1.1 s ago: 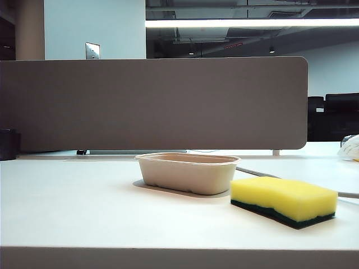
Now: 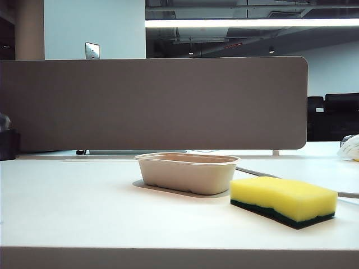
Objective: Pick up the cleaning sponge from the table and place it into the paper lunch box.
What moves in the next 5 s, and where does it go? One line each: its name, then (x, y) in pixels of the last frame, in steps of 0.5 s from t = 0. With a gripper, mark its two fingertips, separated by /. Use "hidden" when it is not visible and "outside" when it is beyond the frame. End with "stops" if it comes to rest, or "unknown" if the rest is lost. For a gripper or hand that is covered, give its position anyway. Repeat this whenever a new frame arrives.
yellow and green sponge: (284, 202) (284, 202) (284, 202) (277, 188) (248, 132) (200, 111) (182, 146) hidden hidden hidden hidden
robot's left gripper: (5, 127)/(5, 127) (38, 162)/(38, 162) (38, 162)/(38, 162) (38, 162)/(38, 162) (38, 162)/(38, 162) (38, 162)/(38, 162) (38, 161)/(38, 161) (35, 161)/(35, 161) outside outside outside
robot's right gripper: outside outside (297, 139)/(344, 147) (237, 191)/(282, 184) (252, 173)/(256, 172) (187, 102)/(189, 102) (158, 139)/(193, 140) (183, 79)/(186, 80) outside outside (287, 1)/(289, 2)

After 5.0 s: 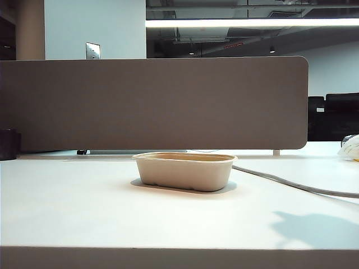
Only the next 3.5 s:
robot's right gripper: outside (291, 6)/(293, 7) outside outside outside stops

